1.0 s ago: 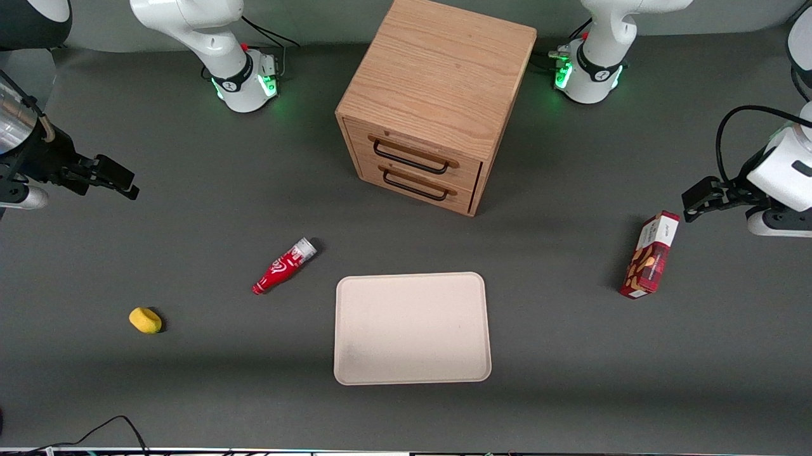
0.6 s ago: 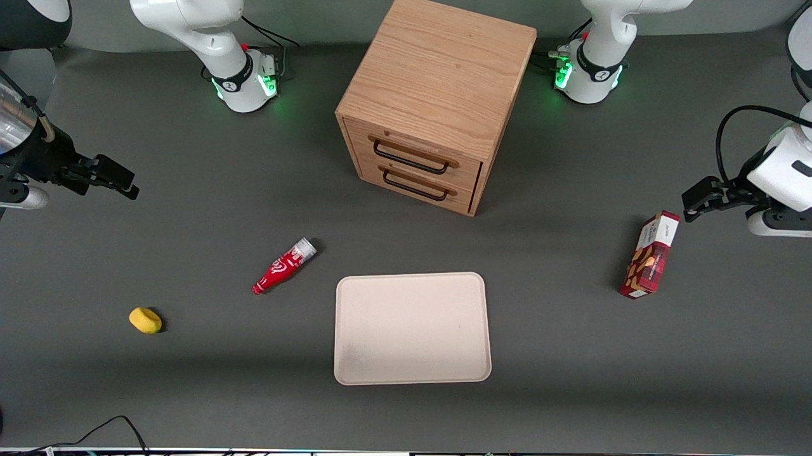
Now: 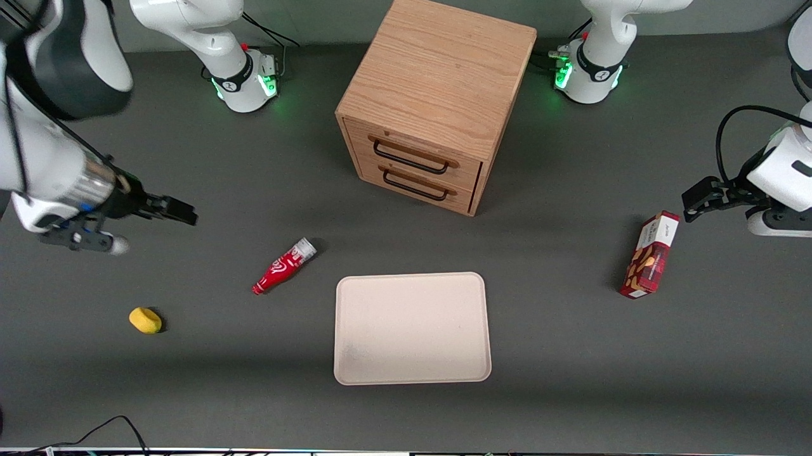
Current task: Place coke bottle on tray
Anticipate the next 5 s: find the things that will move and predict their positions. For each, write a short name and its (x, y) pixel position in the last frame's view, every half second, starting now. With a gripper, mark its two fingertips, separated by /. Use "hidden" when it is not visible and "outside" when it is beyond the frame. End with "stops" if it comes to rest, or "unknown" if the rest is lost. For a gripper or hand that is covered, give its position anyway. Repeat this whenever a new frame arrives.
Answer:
red coke bottle: (284, 265) (284, 265) (284, 265) (284, 265) (285, 266) (291, 280) (297, 294) (305, 307) (335, 316) (348, 321) (353, 323)
gripper: (157, 216)/(197, 222) (243, 231)/(272, 254) (269, 242)/(289, 269) (279, 250)/(297, 275) (286, 257)/(296, 272) (267, 261)/(281, 275) (237, 278)/(259, 286) (303, 300)/(326, 300) (335, 309)/(355, 307) (341, 315)/(361, 314) (337, 323)/(365, 321)

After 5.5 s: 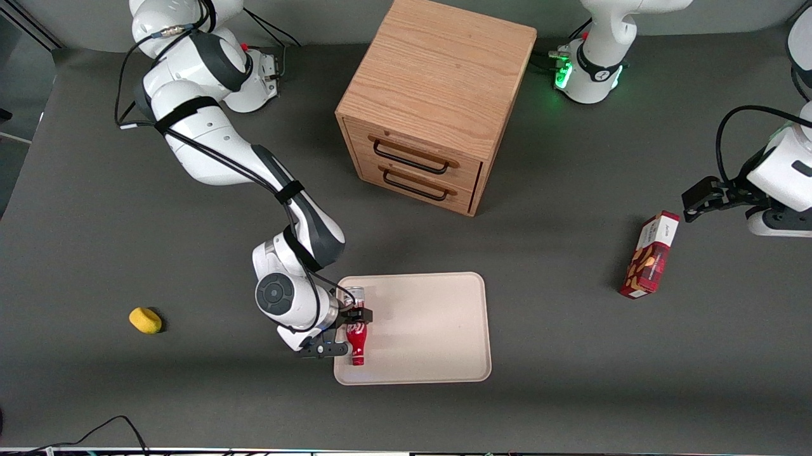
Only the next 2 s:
red coke bottle: (358, 326) (359, 326) (363, 324) (369, 323) (382, 322)
gripper: (334, 323)/(366, 321) (334, 323)/(367, 320) (325, 329)/(361, 326) (250, 307)/(291, 306) (154, 238)/(197, 244)

